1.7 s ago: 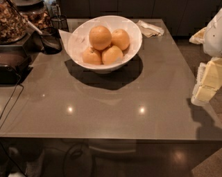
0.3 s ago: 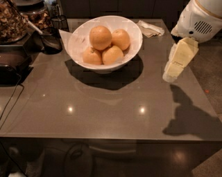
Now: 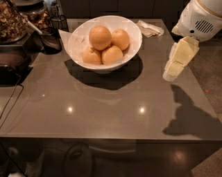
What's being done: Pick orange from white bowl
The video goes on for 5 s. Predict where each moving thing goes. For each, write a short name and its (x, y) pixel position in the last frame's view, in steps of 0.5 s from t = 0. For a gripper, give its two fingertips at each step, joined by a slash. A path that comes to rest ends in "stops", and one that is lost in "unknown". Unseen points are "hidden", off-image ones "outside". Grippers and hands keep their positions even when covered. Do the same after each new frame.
robot gripper: (168, 79)/(167, 70) (165, 73)/(165, 65) (157, 68)/(158, 59) (146, 62)/(147, 53) (135, 56)/(136, 47) (124, 53)/(126, 45) (122, 53)/(124, 44) (118, 52)/(120, 43) (114, 49)/(116, 40) (111, 46)/(113, 38) (106, 42)/(109, 34)

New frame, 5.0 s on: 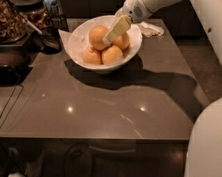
robot gripper: (106, 42)/(109, 34) (101, 41)/(104, 32) (98, 42)/(102, 33) (97, 44)/(101, 33) (97, 47)/(101, 33) (98, 48)/(102, 34) (99, 48)/(103, 34) (100, 49)/(103, 34) (100, 48)/(103, 34) (97, 47)/(100, 33) (95, 47)/(99, 32)

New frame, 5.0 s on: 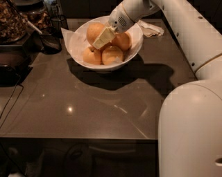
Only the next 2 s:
orange: (98, 35) (95, 30) (93, 27) (91, 25) (90, 23)
robot gripper: (95, 47)/(99, 32) (93, 43)/(97, 29) (91, 40)/(94, 26) (88, 38)/(92, 24) (85, 37)/(90, 22)

